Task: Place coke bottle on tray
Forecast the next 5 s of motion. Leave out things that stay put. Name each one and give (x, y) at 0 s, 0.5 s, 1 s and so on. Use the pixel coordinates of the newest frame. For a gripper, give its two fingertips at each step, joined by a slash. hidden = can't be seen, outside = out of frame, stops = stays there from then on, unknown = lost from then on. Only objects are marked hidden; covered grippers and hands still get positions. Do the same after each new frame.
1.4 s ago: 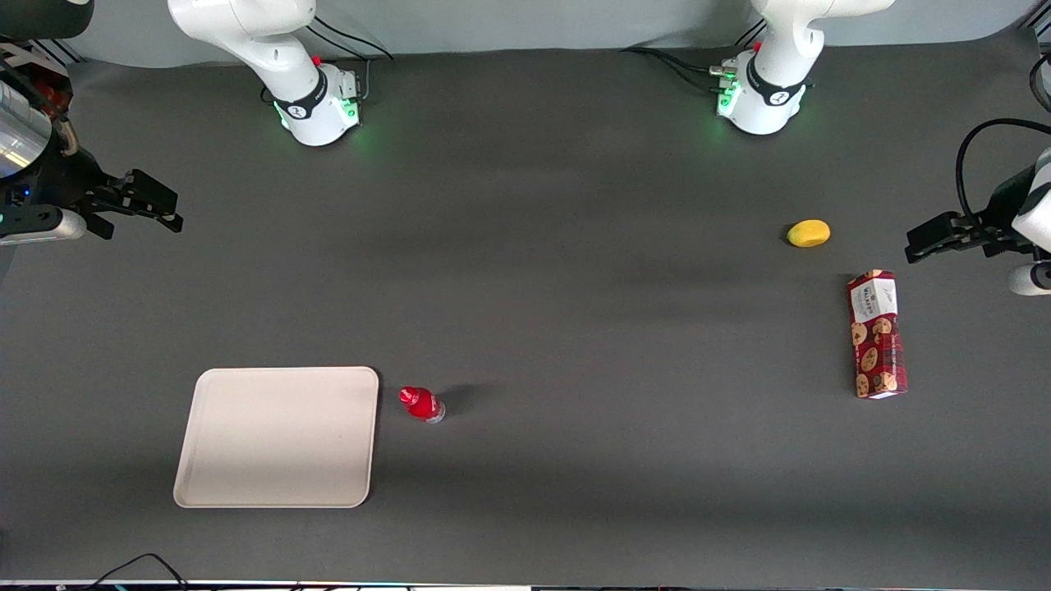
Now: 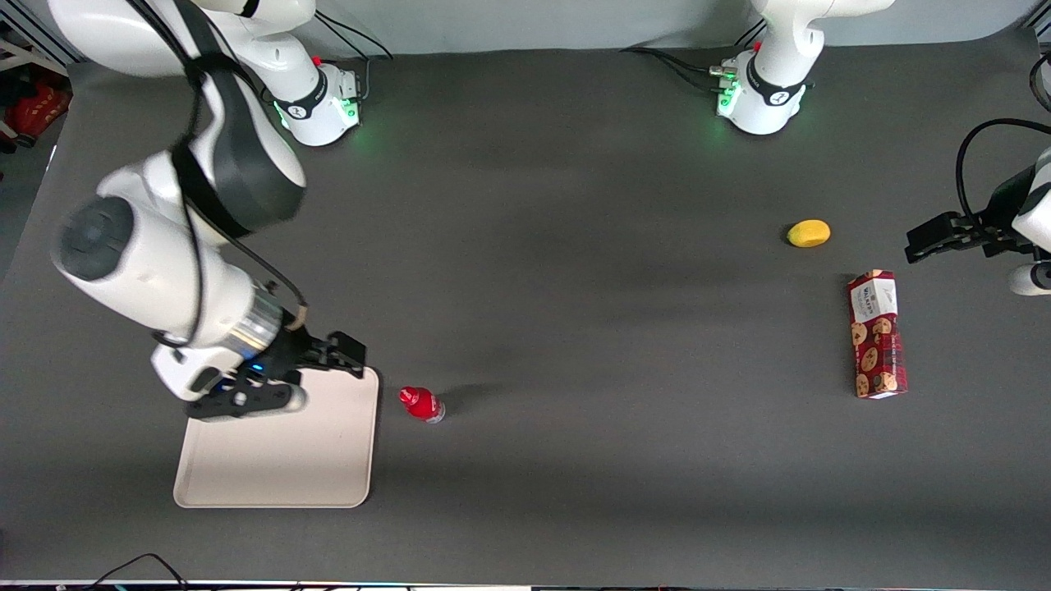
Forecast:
red coke bottle: (422, 404) (422, 404) (422, 404) (422, 404) (422, 404) (422, 404) (420, 402) (383, 382) (268, 367) (158, 367) (162, 396)
gripper: (303, 381)/(361, 373) (374, 409)/(426, 402) (381, 412)/(430, 404) (386, 405)/(435, 399) (390, 404)/(434, 398) (405, 402)/(425, 400) (403, 400)/(422, 397) (364, 374)/(386, 369) (245, 358)/(269, 348) (124, 369)/(146, 354) (130, 403)/(149, 387)

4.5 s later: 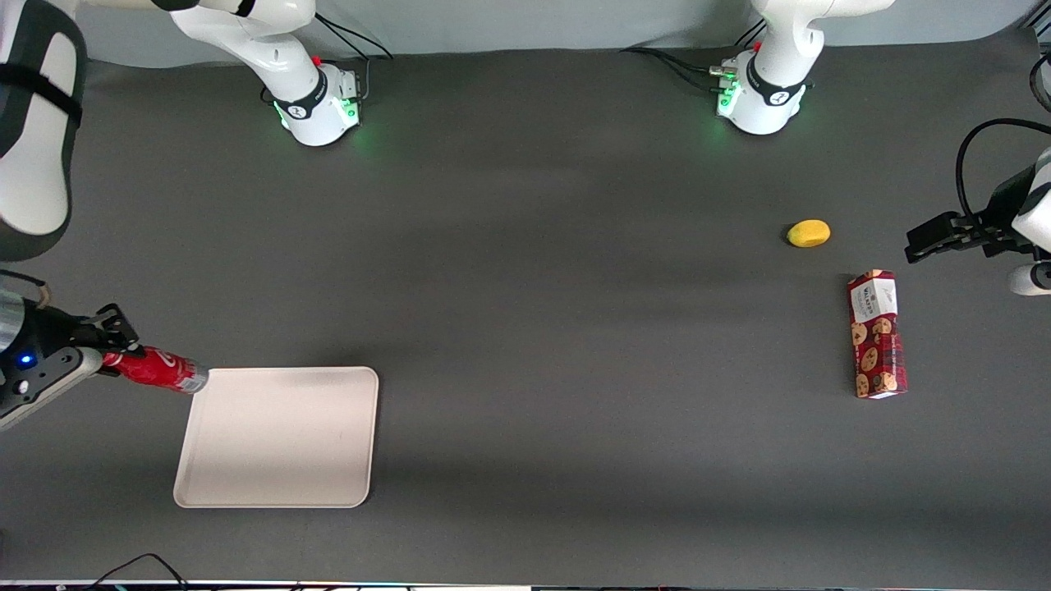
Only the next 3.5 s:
red coke bottle: (154, 368) (163, 397) (176, 413) (186, 417) stops
gripper: (122, 370)/(144, 354) (132, 403)/(150, 387) (150, 417)/(166, 402) (167, 423)/(182, 408) (148, 431)/(186, 398) (133, 372)/(187, 351) (161, 289)/(221, 277) (126, 251)/(187, 248)

